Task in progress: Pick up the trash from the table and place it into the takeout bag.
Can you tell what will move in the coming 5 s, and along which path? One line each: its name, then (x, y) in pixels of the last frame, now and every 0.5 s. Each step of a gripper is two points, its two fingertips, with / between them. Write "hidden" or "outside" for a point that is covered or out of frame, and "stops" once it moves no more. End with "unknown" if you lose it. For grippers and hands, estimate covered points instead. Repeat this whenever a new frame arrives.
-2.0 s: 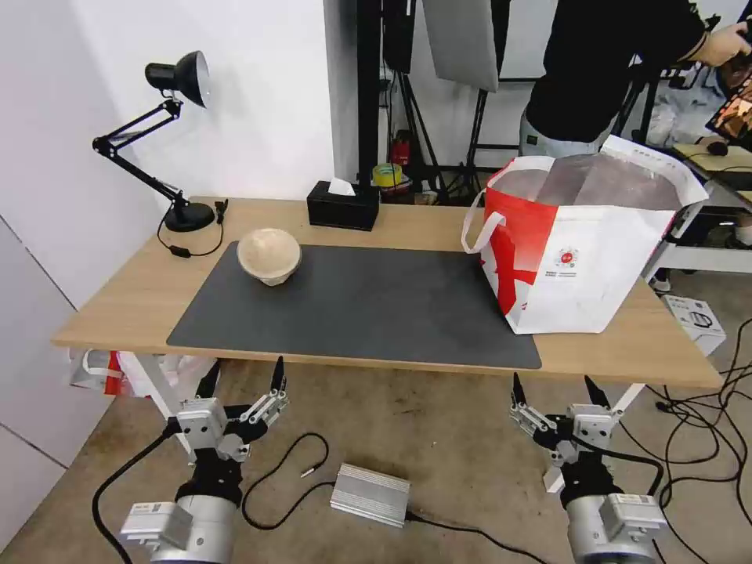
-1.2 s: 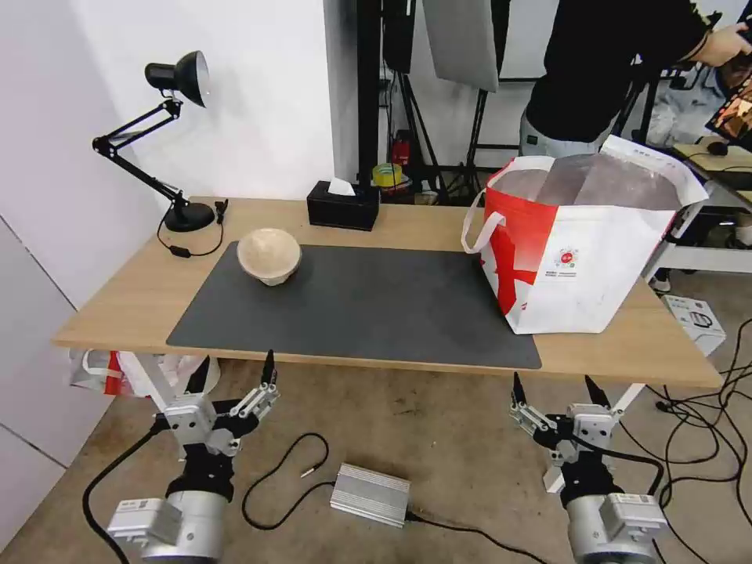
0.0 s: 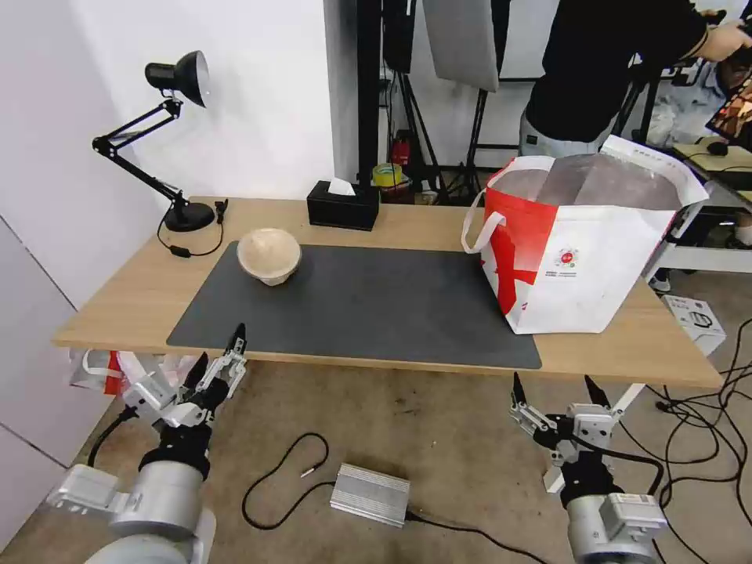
robot's left gripper: (204, 359)/(242, 327) (209, 340)/(237, 304) (215, 327)/(238, 290) (223, 317)/(243, 279) (224, 304)/(243, 266) (221, 300)/(239, 261) (220, 296)/(237, 257) (221, 295)/(239, 256) (226, 289)/(244, 251) (230, 284)/(248, 246) (232, 282)/(251, 245)

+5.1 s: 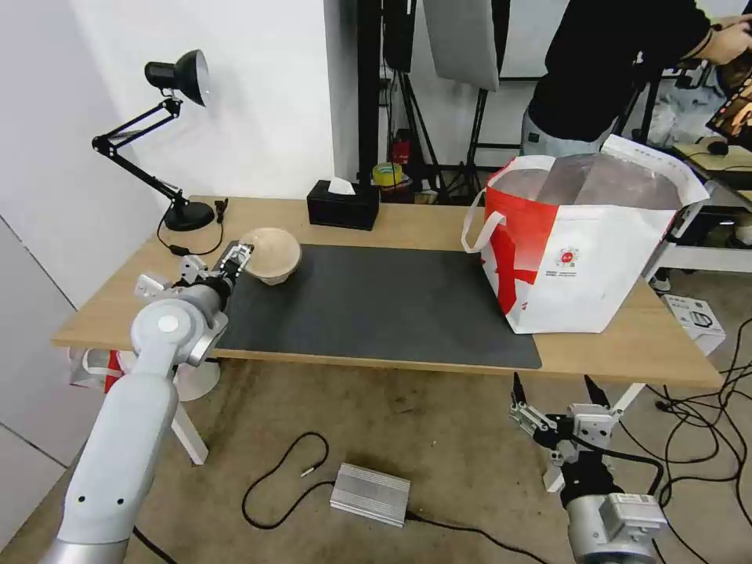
robot's left gripper: (233, 282)/(251, 245) (240, 277)/(259, 241) (244, 278)/(265, 243) (244, 276)/(265, 241) (246, 279)/(267, 245) (251, 280)/(273, 247) (254, 283)/(275, 250) (254, 284)/(276, 251) (256, 284)/(278, 252) (259, 285)/(281, 253) (273, 272)/(284, 255)

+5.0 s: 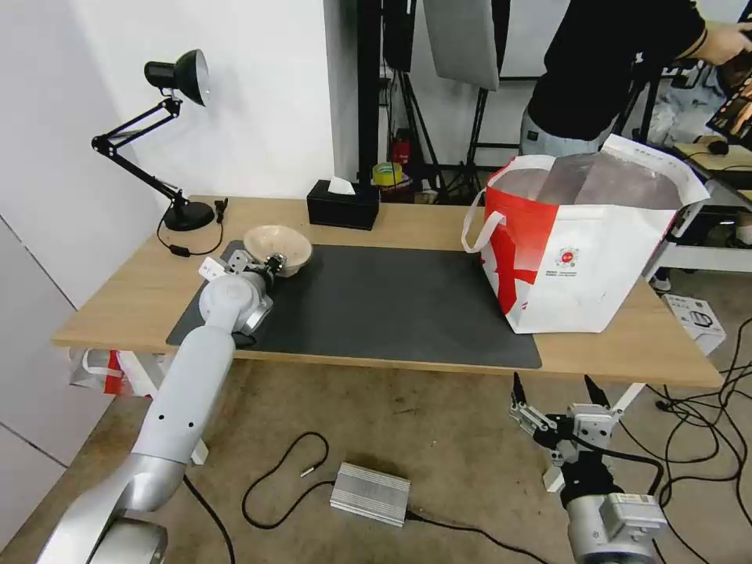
beige paper bowl: (278, 249) (281, 246) (284, 243) (285, 230) (276, 215) (287, 194) (308, 174) (334, 158) (362, 147) (391, 137) (420, 127)
robot's left gripper: (274, 271)/(284, 257) (277, 265)/(277, 265) (270, 262)/(270, 261) (269, 251)/(269, 251) (257, 239)/(257, 239) (267, 220)/(267, 220) (288, 200)/(288, 200) (310, 187)/(310, 187) (339, 181)/(339, 181) (365, 171)/(365, 171) (392, 159)/(393, 159)

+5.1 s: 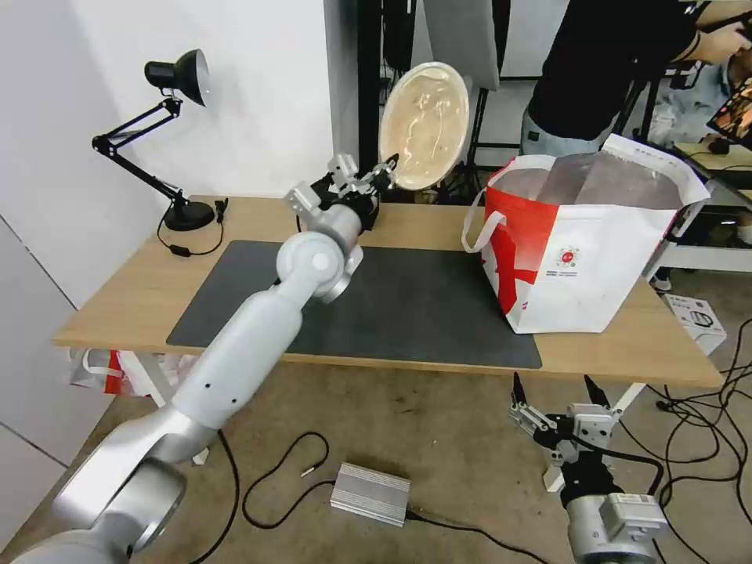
beige paper bowl: (424, 126) (444, 116) (471, 114) (501, 115) (519, 126) (526, 125) (529, 123) (535, 131) (547, 140) (552, 153) (557, 163)
robot's left gripper: (396, 156)/(396, 156) (416, 146)/(416, 146) (438, 145)/(438, 144) (469, 145)/(469, 145) (485, 156)/(485, 156) (492, 153)/(492, 153) (495, 147)/(495, 147) (497, 155)/(497, 155) (508, 163)/(508, 163) (510, 172)/(510, 172) (516, 178)/(516, 178)

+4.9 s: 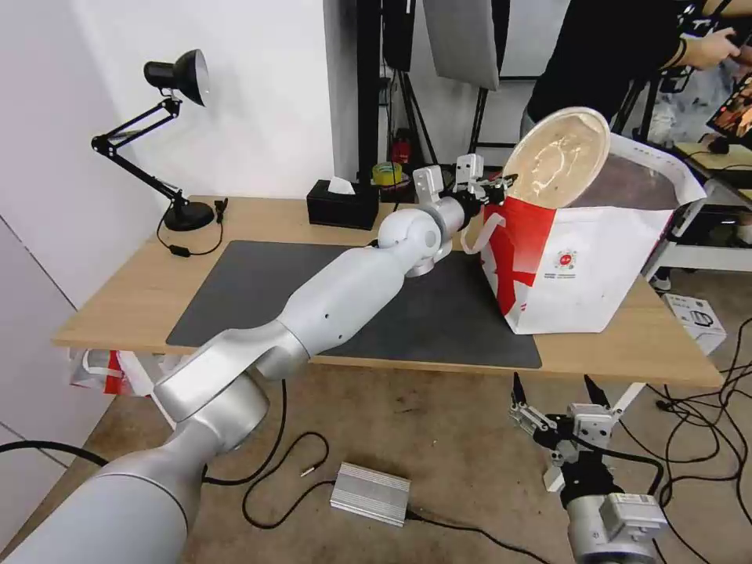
robot's left gripper: (515, 176)/(515, 176) (517, 180)/(523, 180) (510, 176)/(542, 177) (498, 163)/(547, 162) (478, 160)/(526, 161) (422, 175)/(466, 177) (399, 178)/(442, 178) (356, 190)/(396, 193) (327, 205)/(368, 207) (295, 220)/(336, 224) (268, 260)/(315, 266)

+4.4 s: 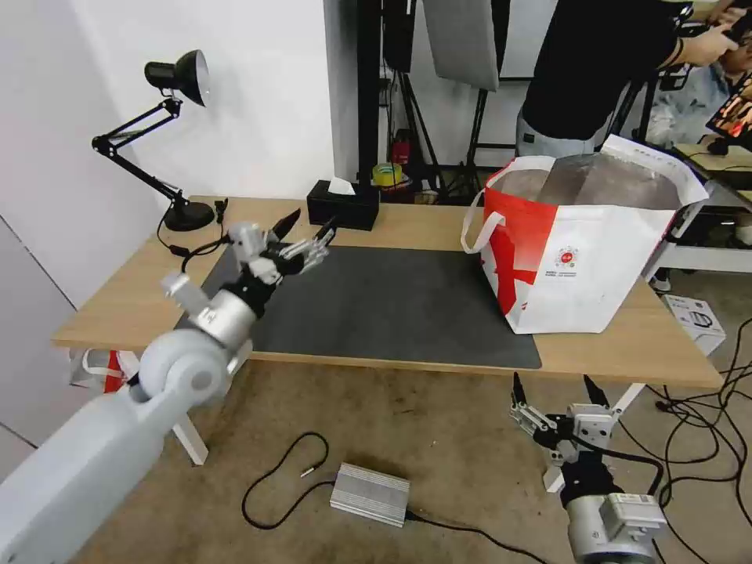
robot's left gripper: (297, 213)/(339, 217) (274, 253)/(320, 258) (239, 291)/(290, 295) (220, 323)/(278, 324) (215, 342)/(274, 340) (226, 366)/(284, 363) (226, 372)/(284, 370) stops

